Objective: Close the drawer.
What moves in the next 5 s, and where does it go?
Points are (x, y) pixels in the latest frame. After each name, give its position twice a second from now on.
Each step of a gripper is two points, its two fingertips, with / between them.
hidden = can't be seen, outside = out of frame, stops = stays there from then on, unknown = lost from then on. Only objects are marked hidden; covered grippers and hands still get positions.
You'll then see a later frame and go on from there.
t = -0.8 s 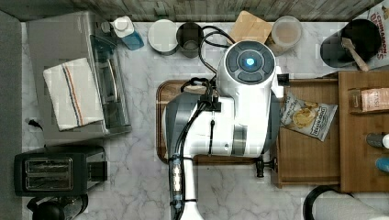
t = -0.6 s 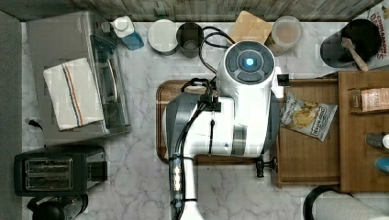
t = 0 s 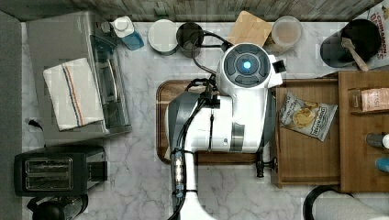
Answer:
wooden drawer with black handle: (306, 132) (306, 132) (306, 132) (306, 132) (308, 132) (313, 132) (327, 132) (341, 132) (357, 132) (363, 132) (363, 132)
bag of potato chips: (308, 117) (308, 117) (308, 117) (308, 117) (310, 117) (314, 117) (327, 117) hidden hidden hidden hidden
gripper: (234, 94)/(229, 91) (235, 99)/(230, 99) (238, 115)/(234, 114) (245, 129)/(241, 129) (258, 119)/(253, 119) (262, 118)/(257, 119) (278, 119)/(274, 119) (301, 117)/(296, 118) (319, 118)/(314, 119) stops

